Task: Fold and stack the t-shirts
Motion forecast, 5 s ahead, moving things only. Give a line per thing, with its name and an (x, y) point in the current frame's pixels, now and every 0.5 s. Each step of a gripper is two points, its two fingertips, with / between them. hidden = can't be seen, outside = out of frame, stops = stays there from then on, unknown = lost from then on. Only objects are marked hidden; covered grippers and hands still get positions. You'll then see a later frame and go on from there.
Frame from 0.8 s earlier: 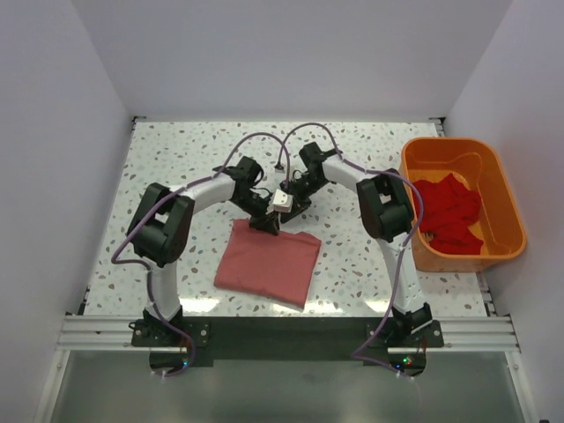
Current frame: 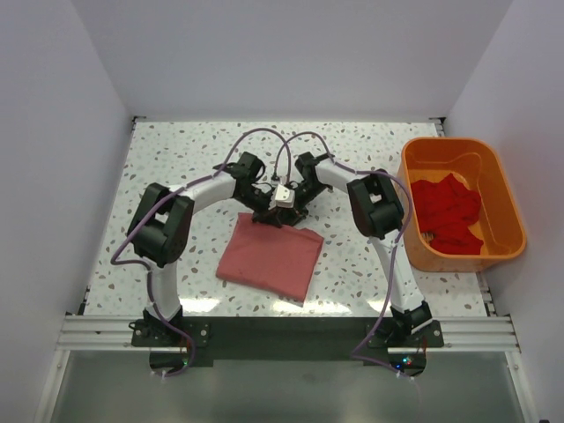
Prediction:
folded pink t-shirt: (271, 256) (271, 254) (271, 253) (272, 247) (275, 225) (275, 223) (273, 220) (273, 220) (256, 212) (193, 180) (171, 167)
robot's left gripper: (282, 225)/(282, 226) (282, 209)/(282, 220) (258, 222)/(264, 234) (255, 231)/(264, 230) (252, 204)/(259, 202) (263, 252)/(271, 247) (240, 236)/(247, 227) (258, 194)/(282, 202) (255, 214)/(280, 223) (164, 180)/(190, 180) (151, 169)/(176, 170)
robot's right gripper: (280, 233)/(281, 233) (282, 198)/(289, 192) (297, 224)/(304, 216) (308, 228)/(315, 228) (296, 205)/(305, 203) (286, 250)/(292, 252) (308, 241)/(314, 244) (324, 201)/(339, 194) (332, 205)/(349, 198) stops

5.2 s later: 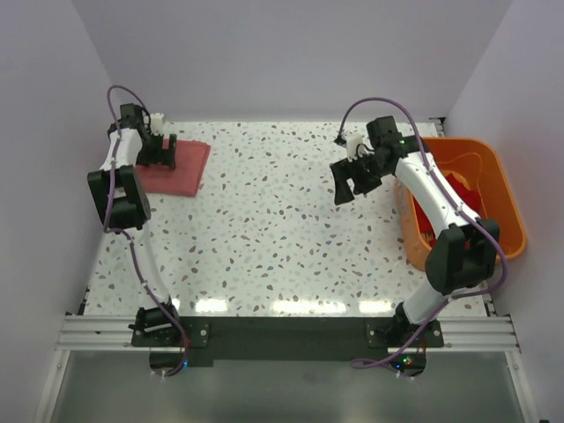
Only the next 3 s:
folded pink t-shirt: (171, 167) (171, 167) (170, 164) (168, 150) (166, 140) stops
robot's left gripper: (149, 165)/(174, 166) (143, 181)/(170, 183) (151, 201)/(177, 200) (154, 179)/(178, 175) (154, 163)/(178, 162) (158, 165)/(183, 165) (166, 170)/(195, 179)
robot's right gripper: (336, 201)/(353, 192) (336, 201)/(353, 191) (337, 208)/(355, 197) (337, 207)/(356, 197) (336, 206)/(355, 197) (338, 186)/(360, 177) (361, 197)/(385, 190)

